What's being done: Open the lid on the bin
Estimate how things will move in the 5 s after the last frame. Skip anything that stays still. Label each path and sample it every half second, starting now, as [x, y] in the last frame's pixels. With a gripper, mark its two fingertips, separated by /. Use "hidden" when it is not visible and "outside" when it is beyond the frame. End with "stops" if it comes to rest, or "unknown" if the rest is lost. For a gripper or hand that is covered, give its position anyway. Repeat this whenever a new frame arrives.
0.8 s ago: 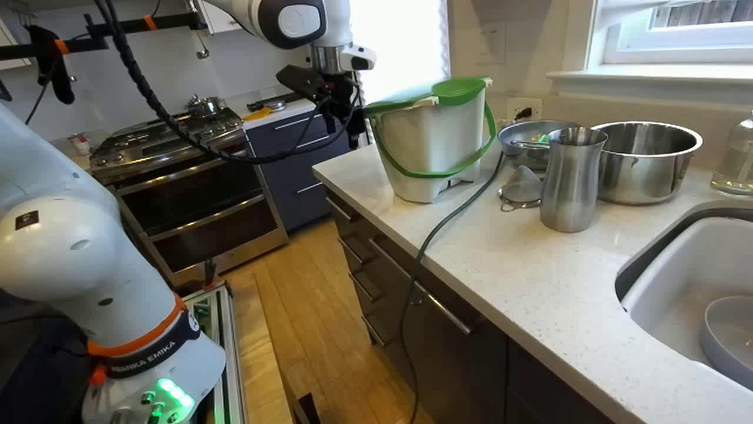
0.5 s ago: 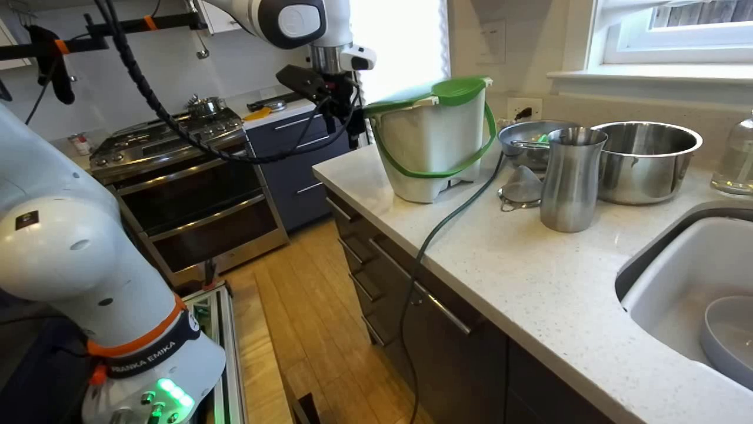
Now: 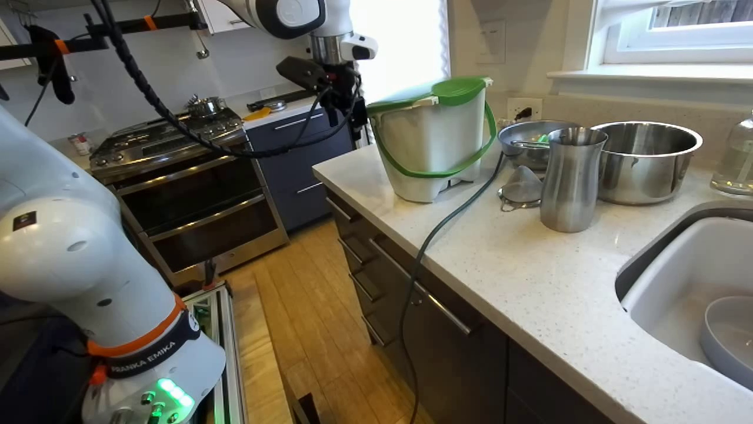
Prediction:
green bin lid: [427, 95] [427, 95] [427, 95] [427, 95] [427, 95] [427, 95] [427, 95] [427, 95] [431, 89] [434, 79] [437, 61]
gripper: [356, 140]/[335, 128] [345, 121]/[326, 110] [348, 103]/[327, 105] [362, 87]/[341, 107] [379, 89]/[359, 116] [387, 88]/[369, 118] [388, 86]/[370, 117] [388, 83]/[371, 114] [390, 73]/[372, 106] [394, 52]/[377, 87] [409, 23]/[389, 59]

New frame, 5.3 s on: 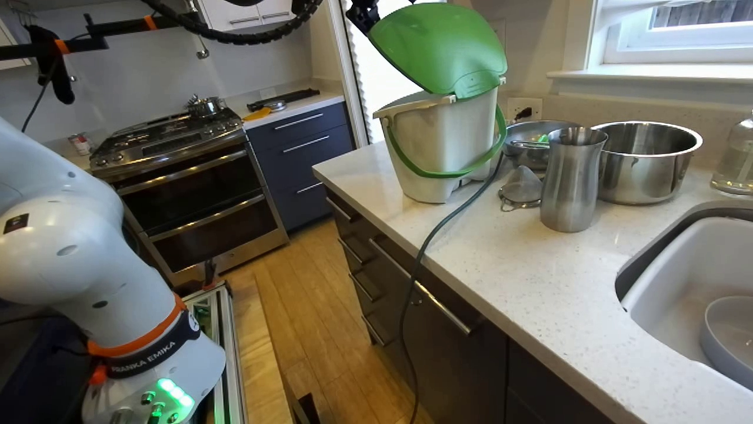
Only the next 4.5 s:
green bin lid: [439, 49] [444, 37] [449, 29] [454, 26] stops
gripper: outside/[396, 37] outside/[407, 15] outside outside outside outside/[418, 3] outside/[404, 4] outside outside outside

